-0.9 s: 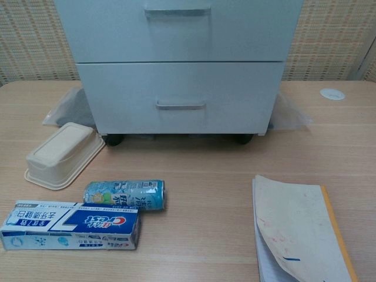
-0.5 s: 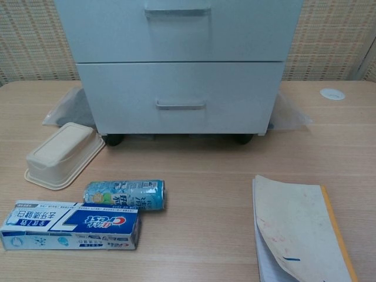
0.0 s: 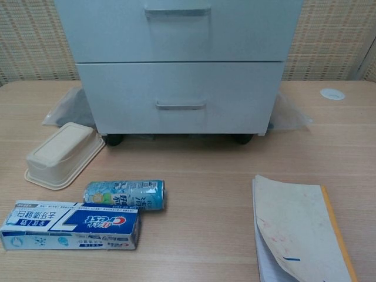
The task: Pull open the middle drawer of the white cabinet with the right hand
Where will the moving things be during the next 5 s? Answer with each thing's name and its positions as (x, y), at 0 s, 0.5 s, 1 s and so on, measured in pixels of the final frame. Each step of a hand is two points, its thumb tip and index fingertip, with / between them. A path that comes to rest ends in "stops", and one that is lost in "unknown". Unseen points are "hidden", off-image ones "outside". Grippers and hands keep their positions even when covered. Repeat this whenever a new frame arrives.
white middle drawer: (179, 30) (179, 30) (179, 30) (179, 30) (179, 30) (179, 30) (178, 32) (178, 34) (177, 36) (176, 39) (175, 42)
right robot hand: outside (361, 42)/(332, 1) (315, 41)/(275, 4) (260, 28)/(226, 3) (231, 31)/(200, 11) (224, 28)/(196, 6) (224, 38)/(196, 12) (231, 38)/(198, 13) (237, 42)/(199, 16) (241, 47)/(199, 20) (249, 53)/(200, 25)

